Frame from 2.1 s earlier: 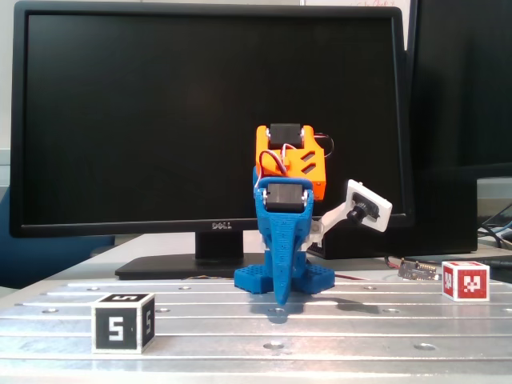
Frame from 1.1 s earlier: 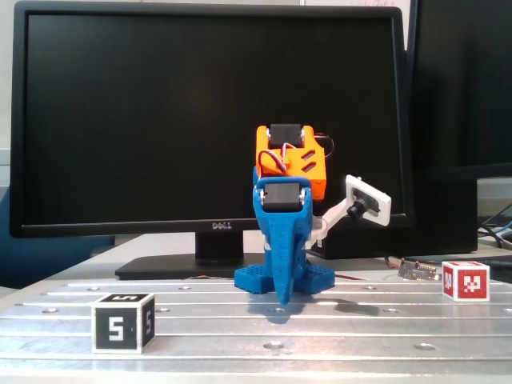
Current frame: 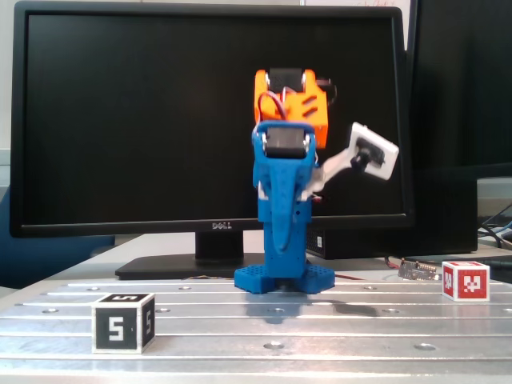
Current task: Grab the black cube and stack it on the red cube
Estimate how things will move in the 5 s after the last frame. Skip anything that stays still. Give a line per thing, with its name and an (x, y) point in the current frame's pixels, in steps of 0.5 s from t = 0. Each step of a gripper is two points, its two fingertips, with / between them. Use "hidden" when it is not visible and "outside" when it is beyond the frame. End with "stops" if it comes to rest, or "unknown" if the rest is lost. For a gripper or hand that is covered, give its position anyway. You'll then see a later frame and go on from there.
blue robot gripper: (281, 250)/(281, 249) (243, 254)/(245, 251) (205, 258)/(208, 254) (166, 262)/(172, 256) (148, 275)/(157, 265) (129, 287)/(141, 273) (115, 296)/(133, 279) (109, 301)/(134, 282) (108, 325)/(136, 296) (109, 345)/(135, 315) (111, 353)/(138, 322)

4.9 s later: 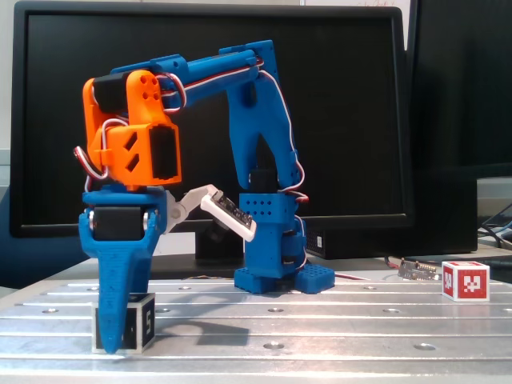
black cube with white markings: (123, 323) (124, 323) (126, 322) (126, 321) (125, 315) (124, 310) (145, 266) (230, 248) (353, 228) (427, 226) (440, 218)
blue robot gripper: (110, 353)/(138, 322) (113, 352)/(138, 322) (119, 350)/(138, 322) (120, 348)/(137, 321) (119, 342)/(136, 315) (118, 336)/(135, 310) (143, 290)/(153, 268) (229, 271)/(234, 253) (350, 251)/(353, 234) (416, 246)/(438, 232) (424, 232)/(454, 225)

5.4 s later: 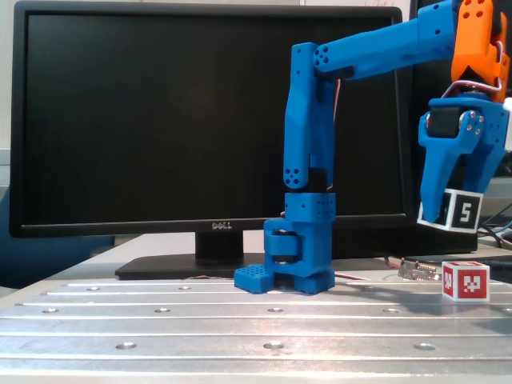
black cube with white markings: (450, 210) (457, 217) (466, 233) (464, 234) (463, 235) (462, 237) (464, 241) stops
blue robot gripper: (430, 222)/(467, 219) (436, 228)/(475, 225) (445, 244)/(484, 239) (444, 245)/(482, 239) (443, 247)/(483, 240) (442, 251)/(483, 243) (443, 254)/(485, 246) stops

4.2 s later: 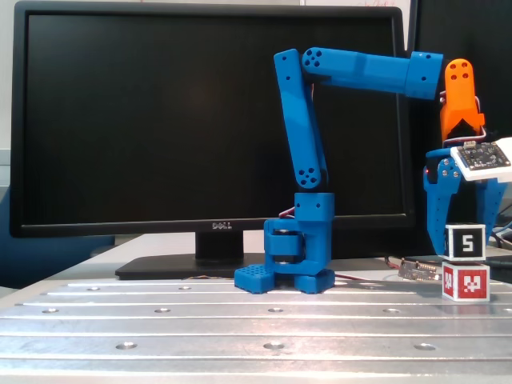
blue robot gripper: (440, 254)/(483, 247) (440, 254)/(483, 247) (440, 254)/(483, 247) (439, 255)/(482, 248) (438, 257)/(481, 249) (437, 258)/(479, 250) (441, 258)/(483, 250) (435, 258)/(483, 250) (425, 256)/(483, 250) (417, 236)/(475, 236) (400, 213)/(456, 216)

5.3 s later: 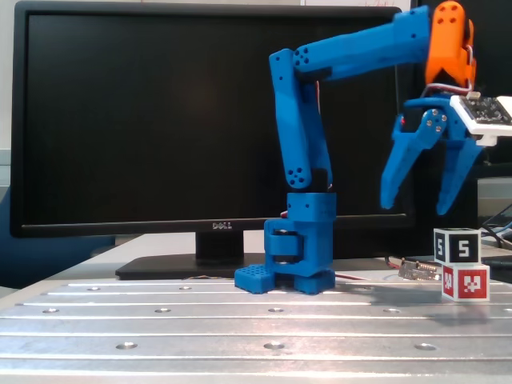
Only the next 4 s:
blue robot gripper: (386, 208)/(441, 214) (314, 224)/(371, 220) (295, 221)/(330, 214) (277, 218)/(290, 208) (271, 230)/(277, 225) (271, 247)/(274, 249) (277, 266)/(278, 271) (283, 290)/(284, 288) (283, 303)/(283, 297)

